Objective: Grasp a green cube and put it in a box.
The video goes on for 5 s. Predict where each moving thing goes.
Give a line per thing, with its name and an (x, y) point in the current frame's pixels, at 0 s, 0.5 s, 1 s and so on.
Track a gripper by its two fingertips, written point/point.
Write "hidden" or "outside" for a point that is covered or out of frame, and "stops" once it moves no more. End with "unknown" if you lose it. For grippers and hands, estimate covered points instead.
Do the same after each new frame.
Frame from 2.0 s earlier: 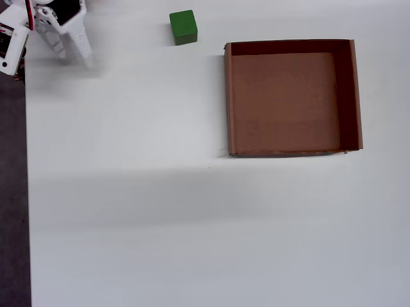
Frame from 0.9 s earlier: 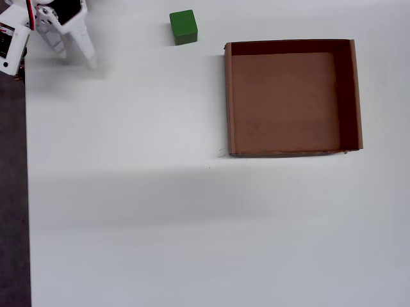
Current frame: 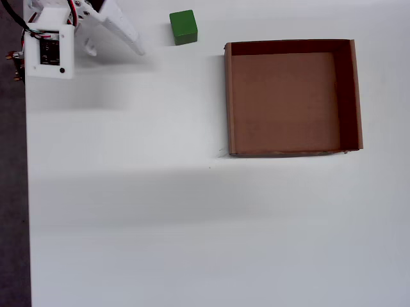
gripper: (92, 54)/(119, 66) (126, 42)/(158, 46) (139, 37)/(171, 38) (148, 36)/(180, 36) (156, 34)/(188, 33) (156, 34)/(186, 34) (161, 35)/(189, 35) (162, 34)/(183, 33) (162, 34)/(179, 33) (162, 34)/(175, 33) (162, 34)/(171, 33)

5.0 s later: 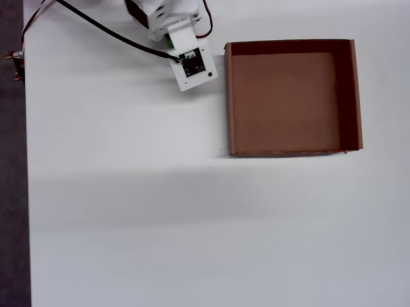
green cube: (179, 31) (179, 31) (186, 32) (209, 40) (242, 55) (264, 59) (269, 63) (269, 68) (268, 70) stops
gripper: (162, 34)/(171, 33) (162, 33)/(169, 33) (164, 33)/(172, 32) (196, 47)/(204, 46) (229, 60)/(237, 59) (253, 62)/(261, 60) (261, 71)/(269, 69) (258, 75)/(266, 73) (262, 81)/(269, 79) (263, 80)/(274, 77) (247, 78)/(261, 76)

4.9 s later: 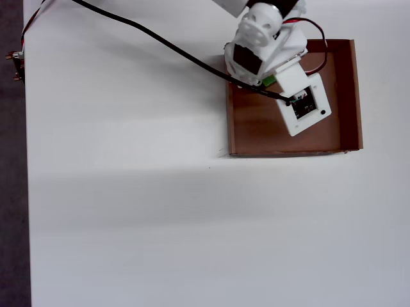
gripper: (258, 80)/(272, 77) (115, 54)/(128, 57) (78, 49)/(87, 56) (71, 47)/(78, 56) stops

